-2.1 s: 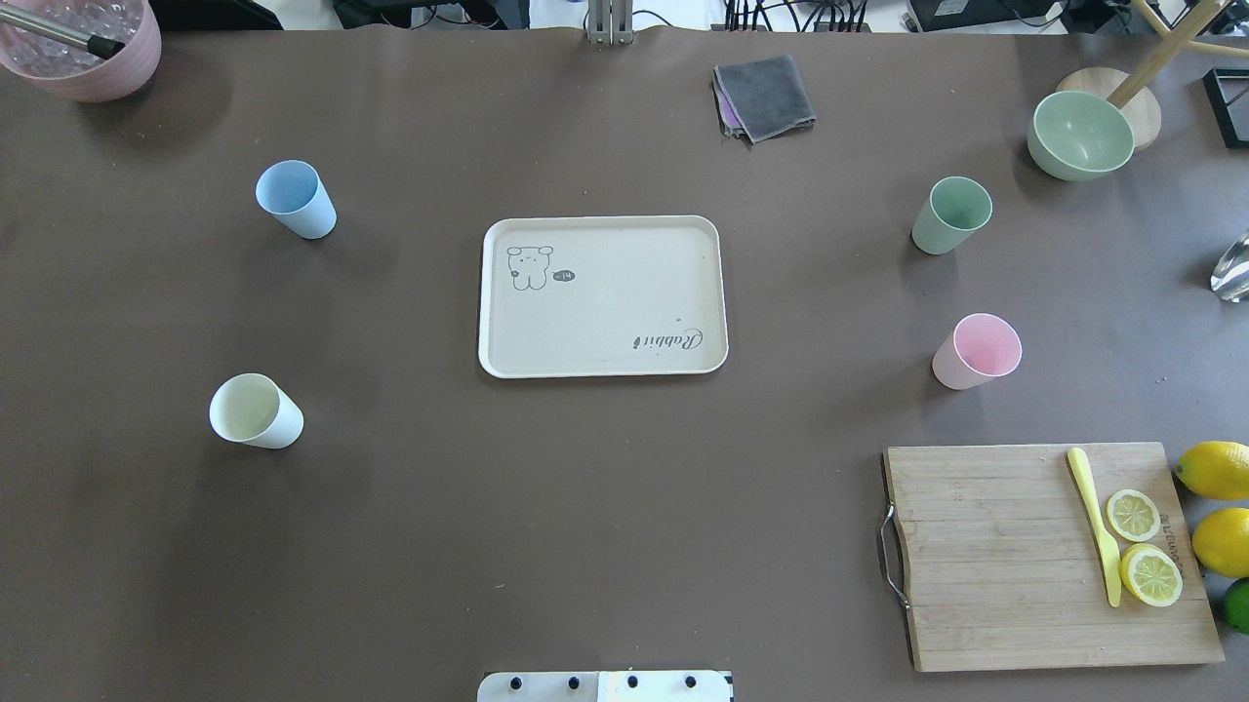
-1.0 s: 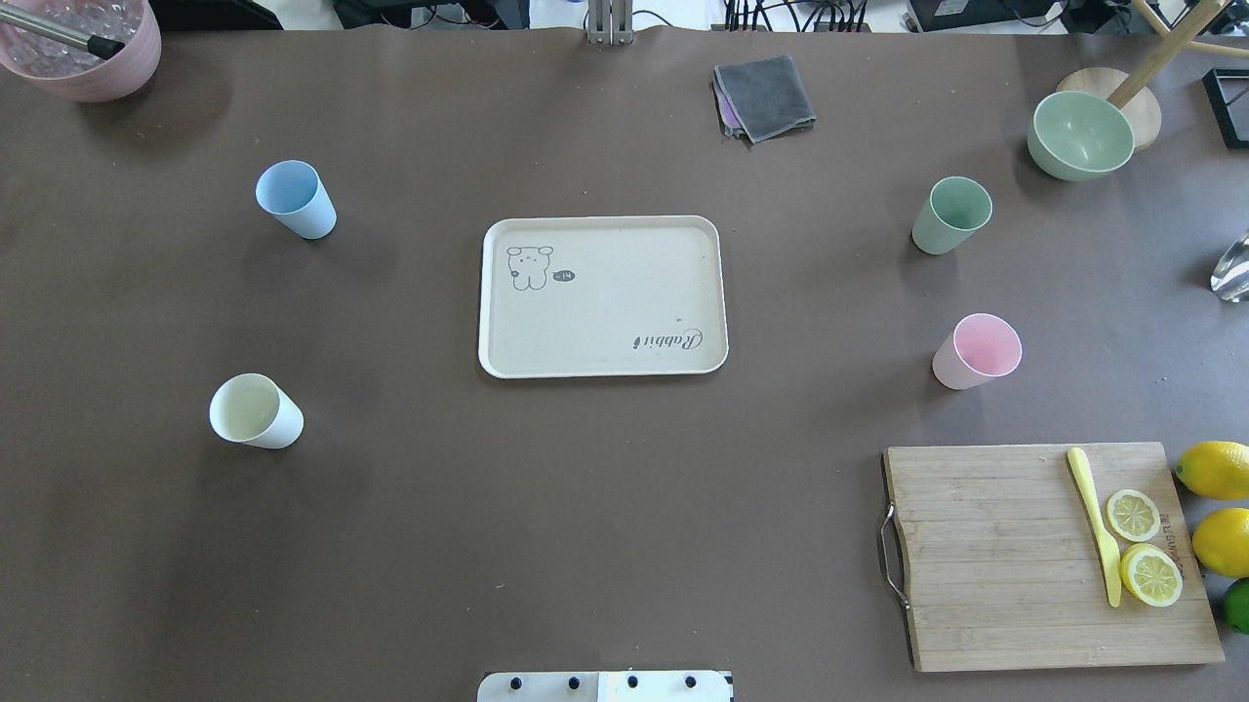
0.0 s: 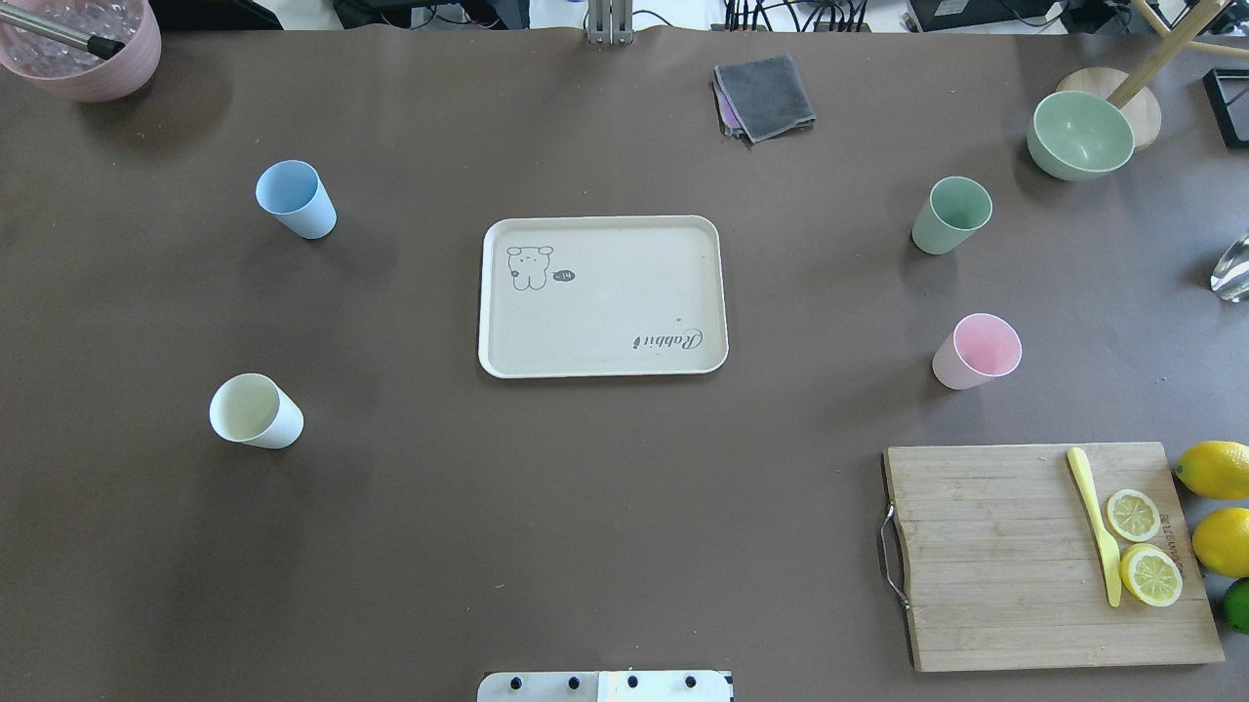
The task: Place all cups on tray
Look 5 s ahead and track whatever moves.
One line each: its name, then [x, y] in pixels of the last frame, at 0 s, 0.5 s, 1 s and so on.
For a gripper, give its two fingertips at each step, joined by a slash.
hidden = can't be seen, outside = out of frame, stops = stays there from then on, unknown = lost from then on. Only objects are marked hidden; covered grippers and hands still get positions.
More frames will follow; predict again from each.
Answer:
pink cup: [978, 351] [978, 351] [978, 351] [978, 351] [978, 351] [978, 351] [977, 351] [970, 348] [945, 334] [845, 280] [771, 285]
robot's left gripper: outside outside outside outside outside [20, 276]/[94, 276] [57, 281]/[132, 284] [65, 284]/[140, 284] [140, 340]/[216, 338] [147, 383]/[224, 386] [172, 398]/[245, 402]
robot's right gripper: outside outside outside outside [1169, 312]/[1228, 310] [1059, 322]/[1118, 319] [996, 342]/[1054, 338] [992, 352]/[1028, 350] [976, 337]/[978, 337] [876, 280]/[878, 280] [786, 278]/[789, 279]

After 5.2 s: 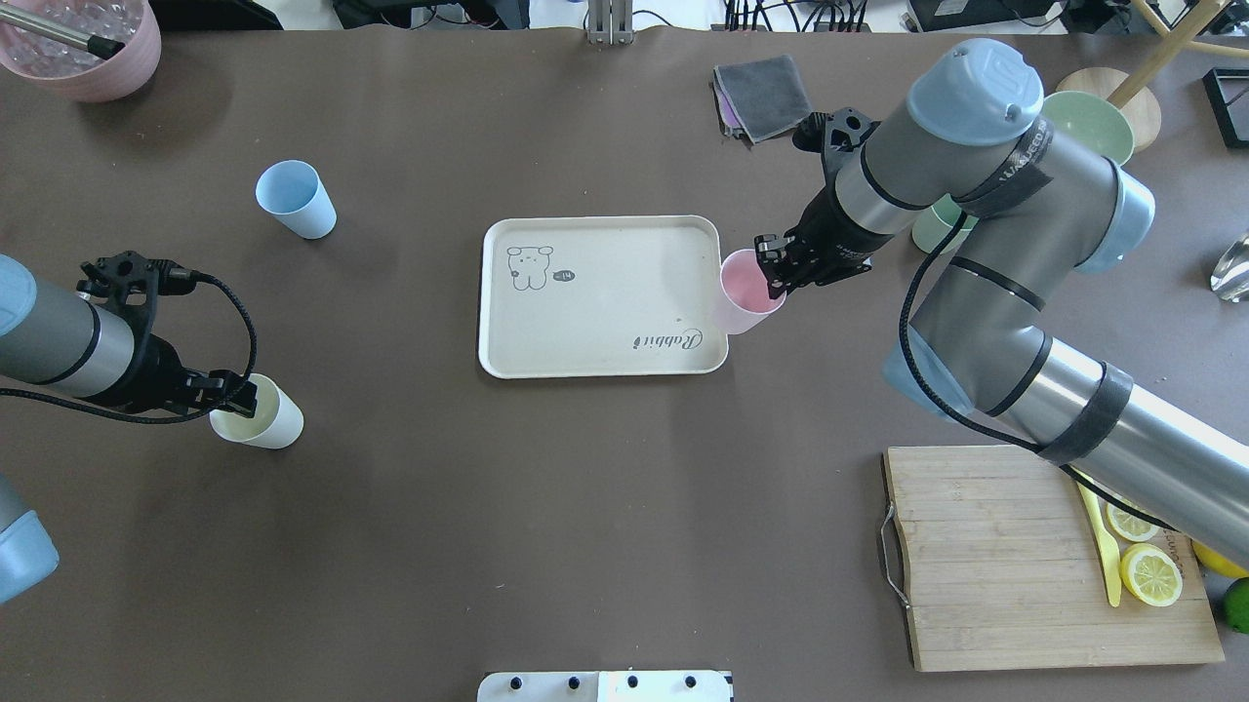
pink cup: [749, 291] [714, 317] [704, 317] stops
cream cup: [256, 411] [271, 410] [375, 357] [477, 307] [517, 296] stops
green cup: [952, 215] hidden hidden [952, 215] [952, 215] [951, 214] [948, 214] [944, 213] [908, 191] [798, 191] [717, 213]
robot's left gripper: [183, 404]/[252, 407] [233, 408]/[239, 408] [337, 354]/[339, 354] [446, 300]/[448, 300] [489, 287]/[491, 287] [492, 280]/[519, 279] [469, 269]/[542, 264] [408, 208]/[481, 204] [256, 146]/[329, 153] [200, 144]/[269, 154] [215, 175]/[277, 184]
robot's right gripper: [774, 290]/[776, 290] [741, 315]/[743, 315] [725, 309]/[729, 309] [753, 254]/[805, 260] [909, 204]/[975, 205] [969, 193]/[1033, 189] [966, 192]/[1028, 189] [965, 212]/[997, 211] [942, 193]/[944, 193] [815, 182]/[817, 182] [732, 223]/[734, 223]

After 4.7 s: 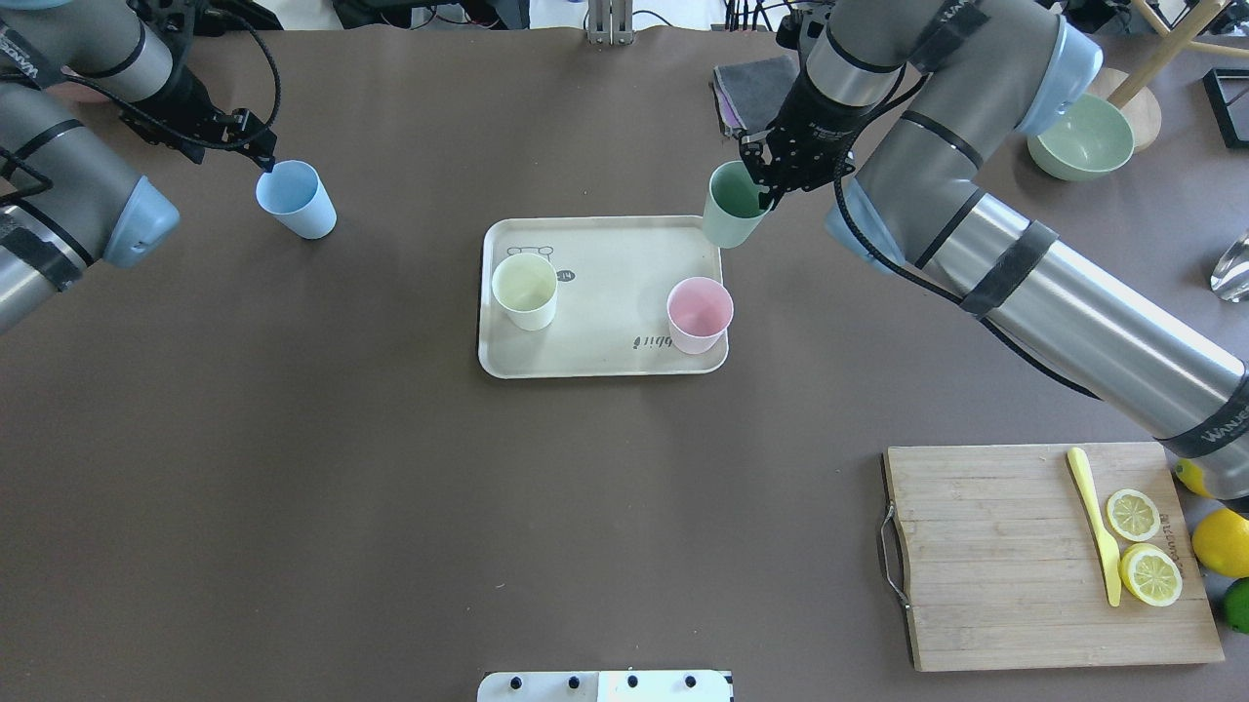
green cup: [736, 203] [701, 223] [676, 236] stops
blue cup: [295, 199] [295, 199] [323, 195] [410, 182] [514, 219] [539, 234] stops
robot's left gripper: [204, 157]/[269, 166] [227, 189]/[285, 197] [273, 195]/[282, 196] [372, 178]/[373, 178] [489, 220]/[490, 220] [509, 233]/[515, 233] [448, 197]/[509, 194] [244, 164]/[316, 171] outside outside outside
robot's right gripper: [767, 203]/[769, 204] [715, 232]/[717, 232] [703, 236]/[705, 236] [694, 213]/[719, 217] [735, 160]/[804, 170] [812, 160]/[880, 166] [843, 151]/[911, 158] [1010, 135]/[1077, 134] [1193, 134]/outside outside outside

